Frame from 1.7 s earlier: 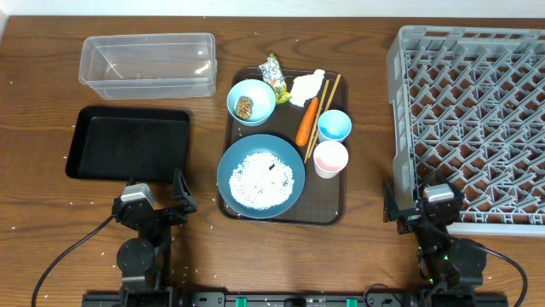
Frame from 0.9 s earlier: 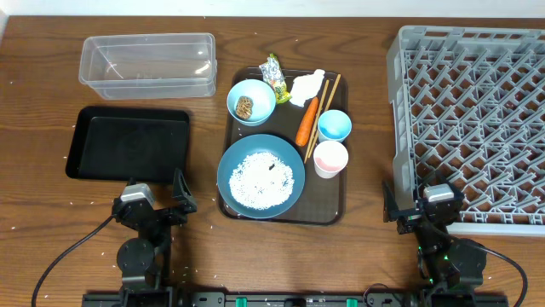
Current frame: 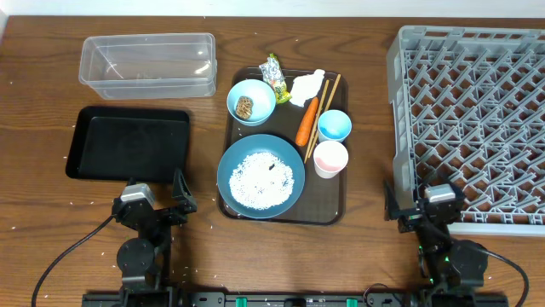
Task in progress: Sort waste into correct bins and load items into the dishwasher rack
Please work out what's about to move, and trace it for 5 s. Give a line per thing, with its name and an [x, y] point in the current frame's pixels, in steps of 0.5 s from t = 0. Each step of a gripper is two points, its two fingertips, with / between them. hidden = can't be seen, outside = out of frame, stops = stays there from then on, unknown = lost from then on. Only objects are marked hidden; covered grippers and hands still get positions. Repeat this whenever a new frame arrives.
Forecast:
light blue bowl: [251, 102] [251, 102] [251, 102] [251, 102] [251, 102] [251, 102] [251, 102] [251, 102] [251, 102] [213, 109] [175, 115]
robot's left gripper: [135, 179]/[178, 170] [136, 178]/[179, 170] [124, 159]/[172, 153] [132, 96]/[181, 93] [200, 54]/[246, 62] [254, 78]/[288, 97] [257, 104]/[285, 121] [266, 113]/[277, 120] [269, 118]/[270, 119] [262, 104]/[263, 104] [195, 98]/[196, 98]
robot's right gripper: [387, 180]/[434, 170] [398, 173]/[448, 167] [407, 166]/[463, 160] [410, 130]/[468, 116] [390, 95]/[436, 77] [379, 95]/[420, 83] [379, 99]/[418, 88] stops

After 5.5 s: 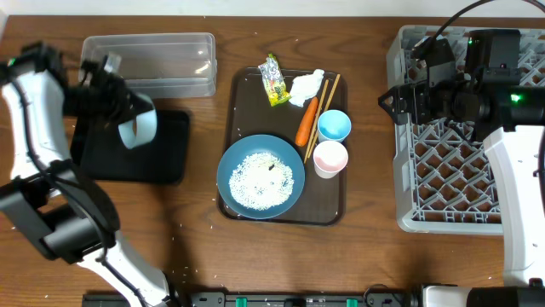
light blue bowl: [137, 122] [134, 121] [131, 119] [175, 93] [236, 87] [252, 100] stops
robot's left gripper: [150, 111]/[150, 110] [121, 122]/[121, 122] [118, 111]/[118, 111] [186, 82]/[186, 82] [267, 91]/[268, 91] [265, 105]/[271, 110] [254, 107]/[273, 120] [277, 150]/[299, 172] [294, 191]/[310, 216] [286, 186]/[300, 207] [288, 189]/[291, 194]

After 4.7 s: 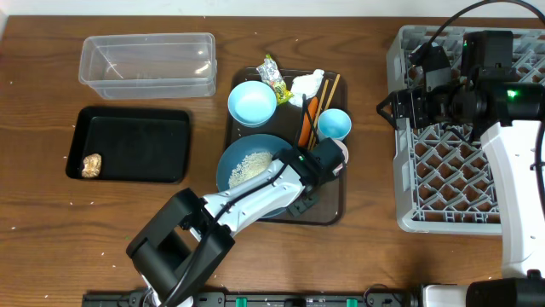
dark blue plate: [260, 177] [258, 166] [256, 156] [247, 132] [215, 124] [167, 107] [154, 104] [138, 108] [129, 110] [122, 101] [122, 101]
white rice: [261, 181] [260, 170] [259, 160] [253, 134] [210, 133] [173, 128] [152, 137] [140, 147] [137, 154] stops
robot's left gripper: [286, 186]/[297, 201] [283, 191]/[284, 192] [280, 192]/[281, 193] [280, 160]/[281, 161] [253, 144]/[254, 144] [207, 109]/[208, 109] [171, 98]/[172, 98] [156, 102]/[156, 102] [139, 104]/[139, 104] [128, 99]/[128, 99] [127, 99]/[127, 99]

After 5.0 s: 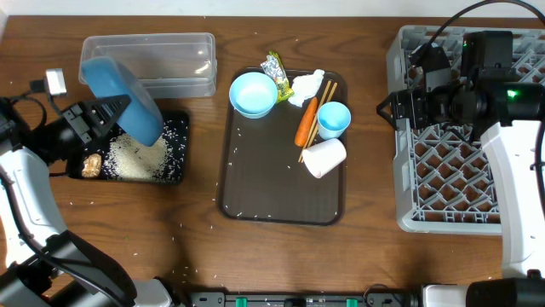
dark blue plate: [122, 101] [171, 119] [217, 136] [244, 158] [260, 171] [261, 171] [261, 171] [261, 171] [252, 169] [241, 166] [236, 161]
robot's left gripper: [127, 99]/[127, 99] [169, 101]/[170, 101] [259, 154]/[260, 154] [291, 188]/[292, 188] [283, 182]/[302, 197] [260, 148]/[290, 163] [204, 124]/[245, 131] [183, 125]/[225, 127] stops
robot's right gripper: [379, 108]/[413, 100] [379, 108]/[413, 100] [379, 108]/[413, 99] [379, 109]/[413, 100] [379, 108]/[413, 99] [365, 111]/[398, 100] [282, 131]/[308, 116] [261, 136]/[288, 120] [263, 144]/[281, 137] [264, 157]/[274, 155] [271, 155]/[271, 155]

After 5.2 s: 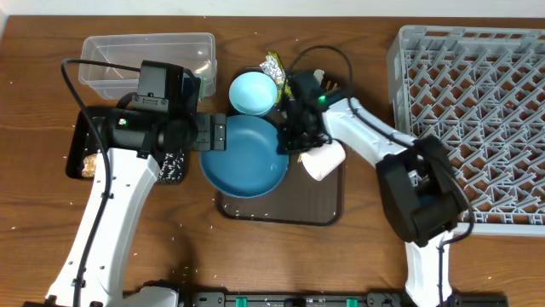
dark blue plate: [244, 156] [310, 84] [462, 45] hidden hidden hidden hidden hidden hidden hidden hidden
robot's right gripper: [280, 151]/[280, 151] [358, 86]/[358, 86] [527, 60]/[527, 60] outside outside outside outside outside [525, 20]/outside [371, 44]/[411, 31] [275, 61]/[304, 53]

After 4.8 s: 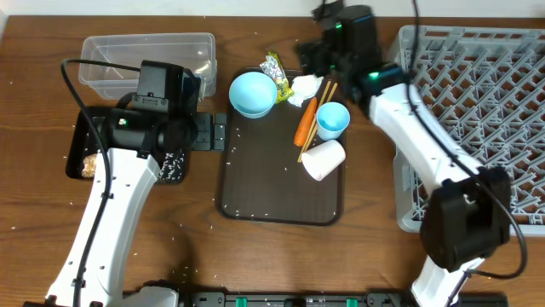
light blue bowl: [253, 95] [253, 95] [253, 96] [254, 104] [280, 60] [364, 49] [461, 50] [535, 53] [536, 61] [534, 65] [522, 60]
robot's right gripper: [295, 49]/[331, 36] [264, 79]/[288, 75] [262, 105]/[273, 103] [269, 104]/[269, 104] [295, 57]/[295, 57] [449, 26]/[449, 26] outside outside outside outside [539, 40]/[539, 40]

